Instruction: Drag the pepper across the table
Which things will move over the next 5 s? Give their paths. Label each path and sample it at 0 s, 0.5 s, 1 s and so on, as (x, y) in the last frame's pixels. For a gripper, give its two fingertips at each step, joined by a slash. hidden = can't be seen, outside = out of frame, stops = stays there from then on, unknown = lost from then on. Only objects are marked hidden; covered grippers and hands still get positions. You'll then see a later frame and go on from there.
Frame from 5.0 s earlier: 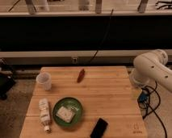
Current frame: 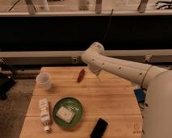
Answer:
robot's right gripper: (102, 83)/(90, 71) (100, 83)/(88, 73) (98, 84)/(85, 74) (96, 84)/(83, 75) (94, 85)/(81, 77) (93, 86)/(80, 78) (93, 86)/(80, 79) stops

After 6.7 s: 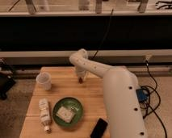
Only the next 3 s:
red pepper: (81, 76) (81, 78) (82, 79) (82, 82) (82, 85) (82, 87) (84, 89)
robot's right gripper: (82, 82)/(81, 81) (82, 81)/(81, 81) (83, 84)/(82, 84) (83, 88)/(82, 87) (82, 91)/(81, 91) (82, 93)/(81, 93) (84, 94)/(83, 94)

